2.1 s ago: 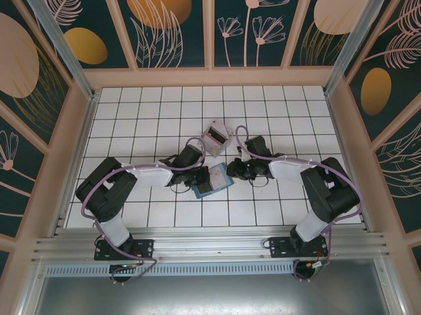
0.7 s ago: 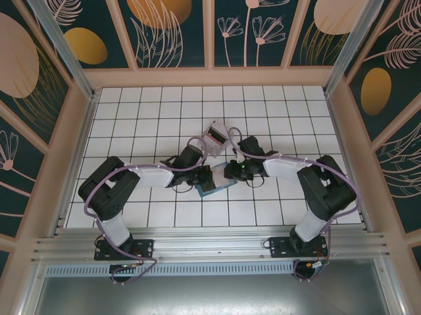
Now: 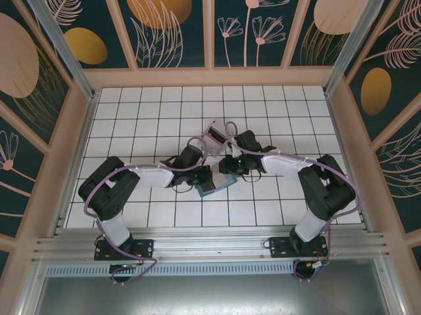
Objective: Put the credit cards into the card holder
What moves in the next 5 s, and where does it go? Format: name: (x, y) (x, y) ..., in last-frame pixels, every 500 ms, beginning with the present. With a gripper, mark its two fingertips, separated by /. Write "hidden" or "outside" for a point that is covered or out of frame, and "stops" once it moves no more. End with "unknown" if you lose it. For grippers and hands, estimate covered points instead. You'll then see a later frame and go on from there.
pale pink credit card: (219, 175) (217, 175) (215, 176) (210, 178) (206, 181) stops
robot's left gripper: (211, 178)/(211, 178) (210, 178)/(211, 178) (208, 172)/(208, 172) (194, 162)/(195, 162) (187, 164)/(187, 163) (195, 141)/(202, 138) (200, 139)/(207, 136) stops
robot's right gripper: (220, 170)/(224, 171) (213, 172)/(217, 173) (213, 174)/(217, 175) (204, 176)/(209, 177) (207, 162)/(213, 163) (222, 124)/(232, 124) (222, 127)/(230, 127) (221, 121)/(226, 121) (220, 123)/(224, 123) (220, 121)/(223, 121) (220, 121)/(221, 121)

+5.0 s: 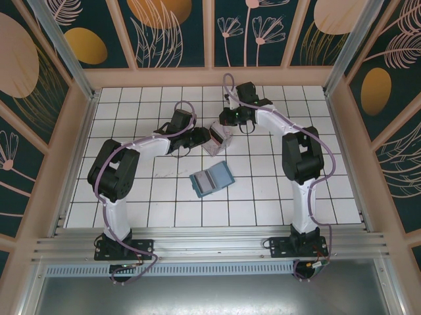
pale credit card with black stripe: (219, 130) (222, 119) (218, 121) (216, 125) (218, 136) (219, 147) (218, 157) (217, 167) (216, 176) (217, 179) (219, 180)
robot's left gripper: (202, 139)/(209, 136) (202, 137)/(209, 133) (206, 117)/(212, 115) (213, 119)/(213, 119) (210, 120)/(210, 120) (204, 124)/(207, 122) (183, 172)/(188, 170) (189, 182)/(192, 181) (192, 182)/(194, 181) stops
robot's right gripper: (220, 121)/(221, 121) (224, 110)/(225, 110) (221, 110)/(222, 110) (218, 113)/(219, 113) (215, 122)/(218, 123) (217, 127)/(217, 127) (217, 166)/(217, 166) (217, 169)/(217, 169) (217, 172)/(218, 172) (219, 176)/(219, 176) (221, 176)/(221, 177)

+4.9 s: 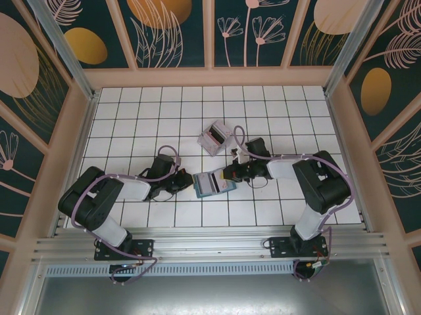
pale credit card with black stripe: (219, 180) (218, 179) (220, 179) (222, 179) (223, 178) (222, 178) (219, 180) (216, 181) (212, 182) (209, 181) (207, 181)
robot's right gripper: (221, 177)/(222, 177) (220, 175)/(220, 176) (217, 176)/(217, 176) (224, 175)/(224, 175) (224, 175)/(224, 175) (224, 174)/(225, 174) (221, 177)/(221, 177) (217, 178)/(218, 178) (213, 179)/(213, 179) (207, 177)/(209, 177) (210, 172)/(217, 172)

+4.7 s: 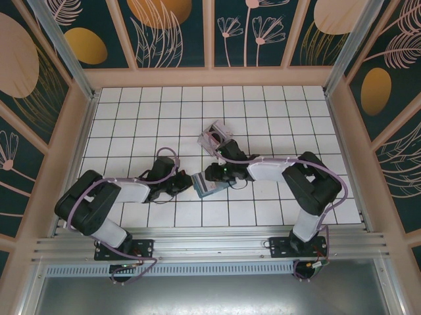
blue card holder: (214, 180) (214, 180) (212, 180) (205, 181) stops
robot's left gripper: (192, 183)/(193, 182) (187, 167)/(191, 165) (193, 170)/(194, 170) (198, 195)/(199, 195) (204, 191)/(206, 190) (192, 156)/(200, 152) (198, 135)/(206, 131) (201, 137)/(209, 134) (200, 143)/(208, 140) stops
robot's right gripper: (207, 177)/(212, 177) (221, 168)/(226, 169) (231, 188)/(234, 188) (208, 168)/(211, 168) (199, 167)/(201, 166) (227, 124)/(233, 125) (225, 124)/(231, 124) (222, 126)/(229, 127) (221, 128)/(227, 128) (224, 126)/(228, 126) (227, 123)/(227, 123)

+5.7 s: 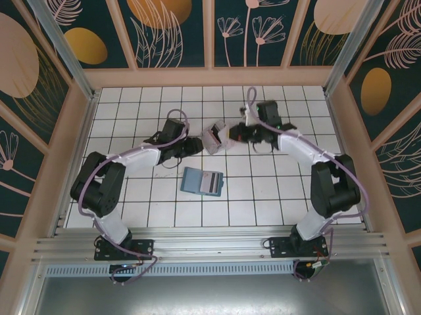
blue card holder: (202, 182) (201, 182) (204, 182) (209, 182) (209, 182) (210, 182) (211, 182) stops
pale credit card with black stripe: (209, 182) (209, 182) (211, 182) (216, 181) (216, 181) (218, 182) (219, 182) stops
pink patterned credit card: (229, 137) (212, 184) (209, 182) (210, 179) (210, 179) (211, 180) (211, 180) (211, 181) (211, 181) (209, 183) (206, 184)
robot's left gripper: (193, 149)/(201, 146) (179, 180)/(186, 178) (183, 183)/(185, 182) (189, 185)/(190, 184) (189, 185)/(190, 184) (191, 185)/(192, 185) stops
robot's right gripper: (227, 135)/(228, 135) (212, 182)/(213, 182) (209, 180)/(209, 180) (208, 175)/(209, 176) (207, 175)/(208, 175) (208, 176)/(208, 176) (209, 178)/(210, 178) (207, 177)/(208, 177) (211, 175)/(218, 176) (216, 178)/(217, 178) (209, 183)/(210, 183)

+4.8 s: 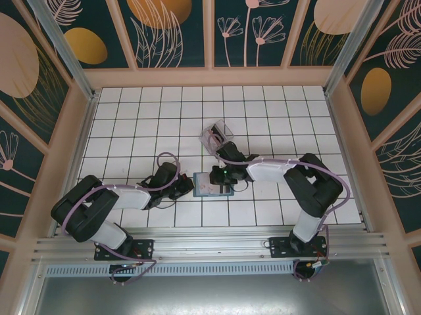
blue card holder: (213, 184) (213, 184) (214, 184) (214, 184) (214, 184) (213, 182) (210, 181) (207, 181) (205, 181) stops
robot's left gripper: (193, 186)/(193, 185) (193, 186)/(193, 185) (193, 186)/(193, 186) (193, 186)/(194, 186) (193, 186)/(194, 186) (193, 186)/(194, 186) (195, 185)/(195, 184) (196, 184)/(196, 184) (193, 186)/(194, 186) (177, 186)/(179, 185) (182, 170)/(185, 169)
robot's right gripper: (212, 181)/(213, 181) (206, 184)/(208, 184) (234, 181)/(239, 182) (232, 183)/(239, 184) (231, 182)/(235, 182) (231, 177)/(232, 177) (227, 173)/(227, 173) (217, 174)/(218, 174) (207, 178)/(207, 178) (196, 174)/(200, 175) (198, 165)/(205, 166)

